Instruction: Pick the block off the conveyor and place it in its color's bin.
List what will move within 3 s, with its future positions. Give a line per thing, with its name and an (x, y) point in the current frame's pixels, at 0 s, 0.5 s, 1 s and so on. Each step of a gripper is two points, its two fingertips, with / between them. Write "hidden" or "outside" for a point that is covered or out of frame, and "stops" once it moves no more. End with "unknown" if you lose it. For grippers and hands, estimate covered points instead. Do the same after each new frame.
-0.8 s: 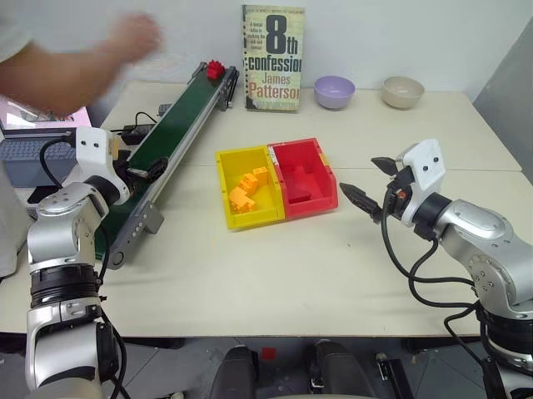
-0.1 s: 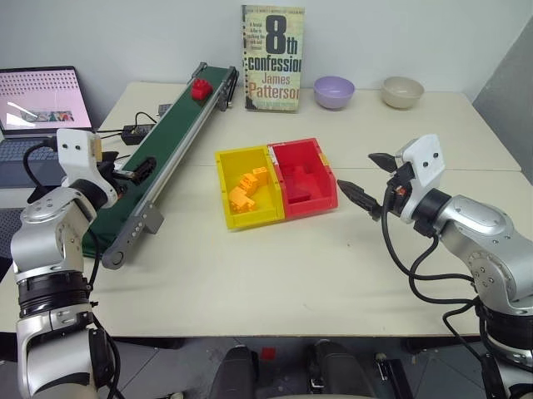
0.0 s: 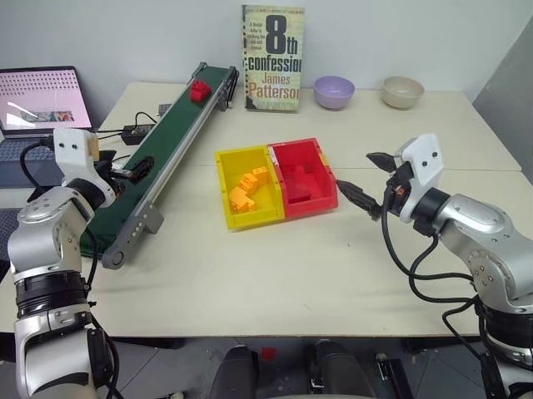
red block: (200, 91) (187, 107) (176, 124) (159, 146) (142, 168) (125, 179) (196, 159)
left gripper: (152, 158)/(117, 150) (147, 158)/(112, 150) (150, 161)/(117, 150) (152, 168)/(121, 158) (154, 174)/(124, 165) (149, 175)/(123, 167) (222, 158)/(207, 150)
right gripper: (336, 180)/(366, 155) (297, 178)/(319, 142) (283, 192)/(301, 155) (283, 195)/(301, 156) (283, 197)/(301, 158) (287, 196)/(304, 157) (315, 201)/(338, 168)

